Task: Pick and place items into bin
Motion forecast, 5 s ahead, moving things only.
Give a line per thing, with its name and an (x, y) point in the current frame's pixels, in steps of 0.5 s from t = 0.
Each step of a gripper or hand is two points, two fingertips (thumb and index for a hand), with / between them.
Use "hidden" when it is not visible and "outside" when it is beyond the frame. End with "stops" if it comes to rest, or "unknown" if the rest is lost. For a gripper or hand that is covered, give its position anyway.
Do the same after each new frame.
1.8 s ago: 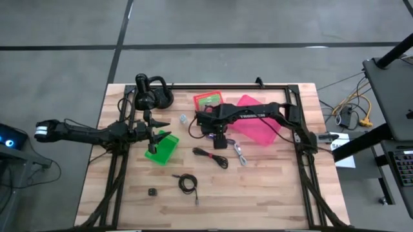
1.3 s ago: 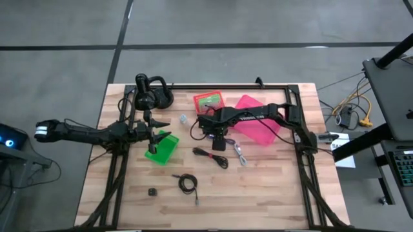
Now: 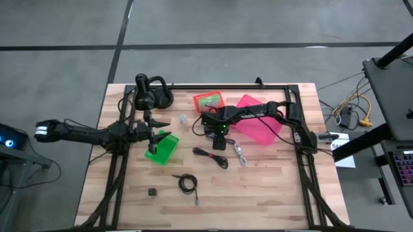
dark purple bundled cable: (221, 139) (221, 139) (220, 139) (217, 137) (216, 135) (218, 132) (221, 129) (221, 120) (223, 116) (232, 110) (240, 105)
robot's right gripper: (217, 142)/(218, 135) (217, 140)/(217, 137) (217, 139)/(217, 139) (213, 138)/(213, 138) (210, 132)/(210, 132) (209, 129)/(209, 129) (215, 129)/(215, 129) (215, 117)/(215, 117) (218, 113)/(218, 113) (228, 105)/(228, 105) (237, 100)/(237, 100)

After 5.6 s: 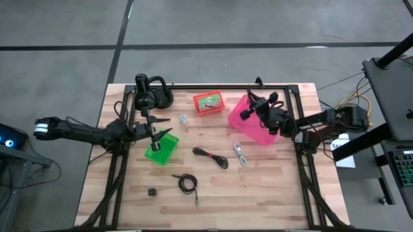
dark purple bundled cable: (251, 99) (249, 98) (247, 97) (248, 100) (251, 104) (253, 108) (255, 112) (256, 112) (257, 111) stops
robot's right gripper: (248, 92)/(248, 92) (246, 90)/(246, 90) (244, 93)/(244, 93) (244, 95)/(244, 95) (251, 100)/(251, 100) (250, 105)/(250, 105) (250, 109)/(250, 109) (252, 109)/(252, 109) stops

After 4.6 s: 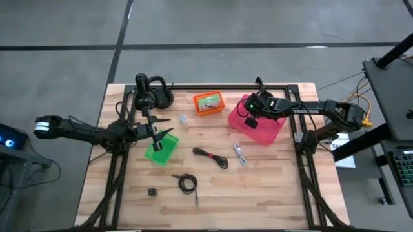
passerby's hand: outside outside (66, 141)/(68, 147) (80, 84)/(81, 92) outside outside outside outside outside outside outside
robot's right gripper: (252, 108)/(252, 108) (253, 107)/(253, 107) (253, 106)/(254, 105) (252, 106)/(255, 102) (245, 101)/(248, 98) (236, 116)/(239, 113) (236, 134)/(239, 132) (239, 149)/(241, 147) (239, 153)/(242, 151) (236, 155)/(240, 150) (236, 155)/(240, 150)

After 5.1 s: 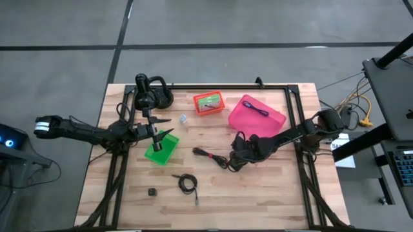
robot's right gripper: (236, 154)/(241, 149) (237, 155)/(241, 150) (237, 155)/(241, 151) (239, 155)/(240, 155) (237, 155)/(237, 154) (238, 150)/(238, 149) (240, 141)/(240, 141) (241, 128)/(241, 127) (243, 115)/(244, 115) (248, 108)/(248, 108) (252, 108)/(252, 108)

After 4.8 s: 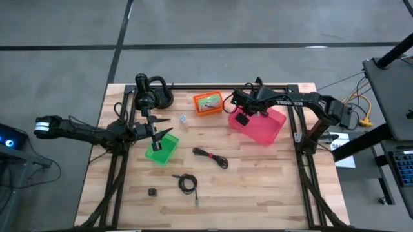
robot's right gripper: (248, 108)/(249, 108) (253, 109)/(253, 109) (249, 110)/(249, 110) (248, 111)/(249, 110) (248, 111)/(249, 109) (248, 111)/(249, 109) (241, 105)/(242, 103) (221, 112)/(222, 110) (215, 121)/(216, 118) (212, 140)/(214, 132) (212, 150)/(214, 140)

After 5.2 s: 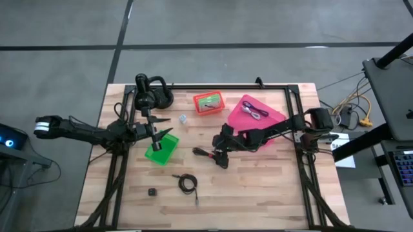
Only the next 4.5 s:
black cable with red tie: (210, 157) (210, 157) (210, 157) (210, 157) (211, 156) (215, 152) (218, 147) (224, 140) (233, 131) (243, 126)
robot's right gripper: (212, 151)/(214, 142) (212, 153)/(214, 143) (207, 161)/(209, 151) (210, 158)/(212, 149) (210, 160)/(212, 150) (211, 159)/(213, 153) (214, 156)/(214, 155) (224, 139)/(224, 138) (236, 129)/(237, 129) (247, 124)/(248, 123)

